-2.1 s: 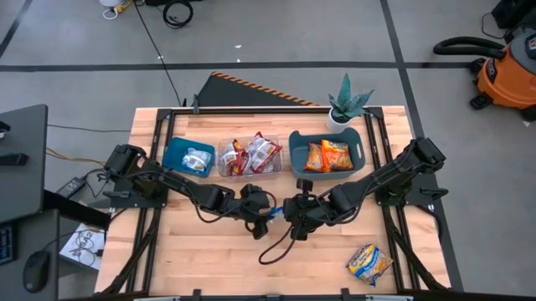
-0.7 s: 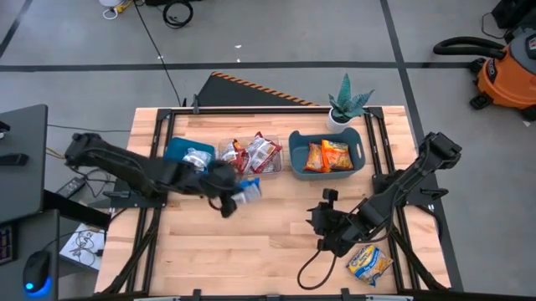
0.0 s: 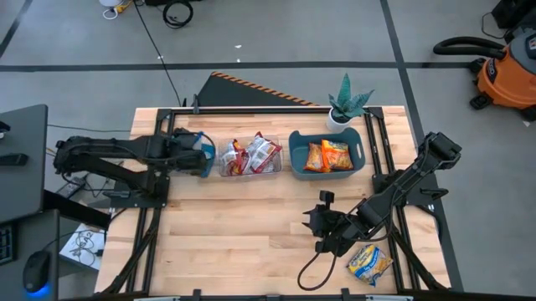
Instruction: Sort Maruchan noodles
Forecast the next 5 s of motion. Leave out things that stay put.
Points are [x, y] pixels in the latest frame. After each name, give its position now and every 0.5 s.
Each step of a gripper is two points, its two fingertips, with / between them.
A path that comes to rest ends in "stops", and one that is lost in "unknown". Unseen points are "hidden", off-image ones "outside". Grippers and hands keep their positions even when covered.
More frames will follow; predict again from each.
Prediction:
blue Maruchan noodle packet: [204, 152] [196, 154] [189, 156] [185, 156] [185, 156] [184, 156] hidden [184, 153] stops
blue Maruchan noodle packet: [369, 264] [369, 264] [369, 264] [369, 264] [369, 264] [369, 264] [369, 264] [369, 264] [369, 264] [366, 264] [347, 253]
robot's left gripper: [190, 148]/[192, 149] [181, 135]/[183, 137] [185, 146]/[189, 150] [187, 153]/[195, 158] [180, 150]/[187, 155] [186, 155]/[193, 160] [234, 170]/[238, 177] [238, 186]/[242, 194] stops
robot's right gripper: [303, 222]/[304, 213] [301, 224]/[302, 215] [303, 227]/[303, 218] [303, 227]/[304, 218] [303, 227]/[303, 218] [303, 227]/[304, 218] [335, 249]/[332, 240] [348, 267]/[346, 259] [351, 271]/[349, 262] [349, 264]/[348, 262] [336, 253]/[336, 252]

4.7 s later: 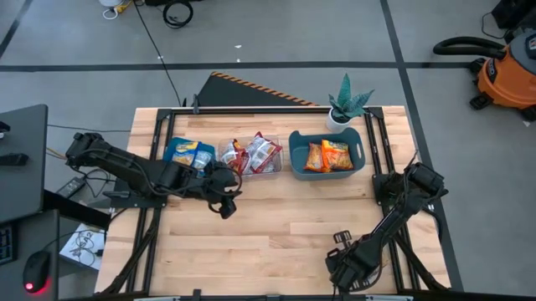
blue Maruchan noodle packet: [363, 263] [337, 247] [319, 231] [301, 216] [286, 203] [285, 204] [283, 205] [280, 207] [271, 207] [253, 210] [244, 199]
robot's left gripper: [238, 185]/[242, 192] [242, 195]/[245, 203] [265, 212]/[268, 226] [271, 202]/[278, 220] [277, 199]/[285, 216] [281, 198]/[287, 211] [283, 202]/[286, 210] [280, 202]/[283, 210] [269, 206]/[272, 213] [252, 195]/[255, 202] [246, 207]/[249, 215]
robot's right gripper: [347, 262]/[347, 261] [325, 240]/[325, 239] [300, 209]/[300, 208] [289, 195]/[290, 194] [283, 192]/[283, 191] [280, 196]/[281, 195] [280, 199]/[281, 198] [281, 207]/[283, 196] [303, 205]/[305, 192] [310, 213]/[312, 200] [309, 214]/[311, 202]

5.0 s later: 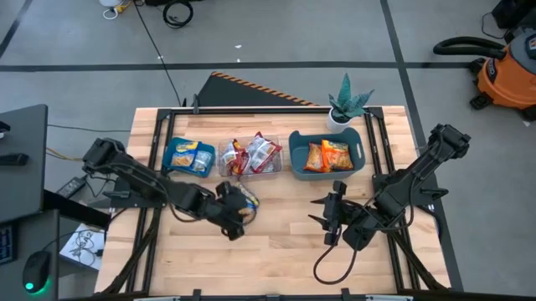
blue Maruchan noodle packet: [244, 199] [243, 200] [242, 200] [242, 206] [243, 220] [242, 223] [242, 224] [243, 225] [236, 221] [228, 215] [221, 202]
robot's left gripper: [246, 207]/[249, 215] [246, 213]/[247, 222] [241, 204]/[238, 216] [239, 210]/[234, 223] [242, 225]/[238, 238] [224, 220]/[225, 231] [224, 220]/[228, 229] [227, 223]/[229, 227] [227, 225]/[227, 225] [223, 217]/[223, 217] [214, 198]/[214, 198]

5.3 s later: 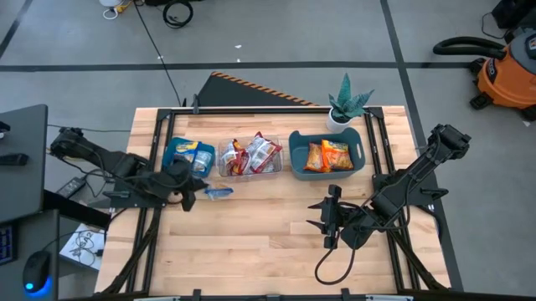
blue Maruchan noodle packet: [218, 191] [207, 168] [194, 154] stops
robot's left gripper: [208, 185]/[208, 185] [197, 161]/[197, 161] [188, 143]/[188, 143] [197, 169]/[197, 169] [192, 168]/[198, 173] [188, 163]/[195, 168] [191, 157]/[197, 162] [202, 158]/[206, 163] [217, 189]/[215, 194] [210, 191]/[209, 193] [209, 198]/[209, 198]
robot's right gripper: [307, 220]/[308, 207] [306, 219]/[308, 207] [305, 218]/[307, 205] [305, 220]/[306, 207] [305, 220]/[306, 207] [304, 220]/[306, 207] [304, 219]/[305, 207] [313, 218]/[314, 206] [320, 197]/[320, 190] [330, 178]/[330, 173] [341, 167]/[341, 163]

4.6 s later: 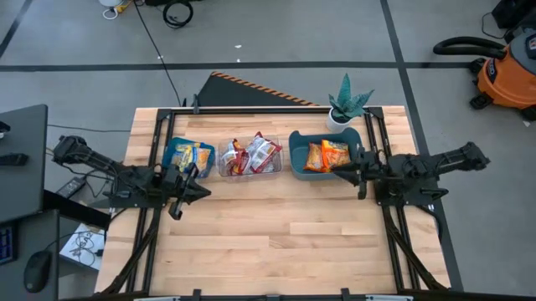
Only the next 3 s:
robot's right gripper: [332, 174]/[333, 169] [340, 168]/[340, 164] [340, 154]/[341, 152] stops

